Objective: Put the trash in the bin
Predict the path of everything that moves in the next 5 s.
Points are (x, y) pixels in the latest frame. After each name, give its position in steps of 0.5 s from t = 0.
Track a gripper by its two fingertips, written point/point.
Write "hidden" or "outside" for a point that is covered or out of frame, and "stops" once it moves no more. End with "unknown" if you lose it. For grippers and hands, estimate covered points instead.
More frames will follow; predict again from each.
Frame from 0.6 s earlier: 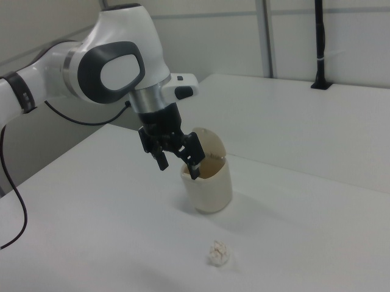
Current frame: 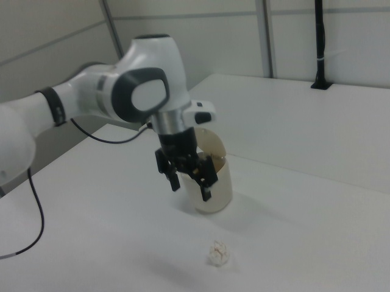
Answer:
crumpled white paper ball: (219, 253) (218, 253) (218, 253) (216, 245) (211, 208) (206, 172) hidden hidden hidden hidden hidden
gripper: (206, 197)/(178, 189) (234, 234)/(205, 226) (234, 252)/(206, 244) (228, 259)/(207, 254) (234, 234)/(221, 232) (216, 173)/(202, 174) (217, 166)/(198, 167) (216, 176)/(189, 174) (202, 179)/(174, 175) (197, 183)/(169, 179) (197, 185)/(168, 180)

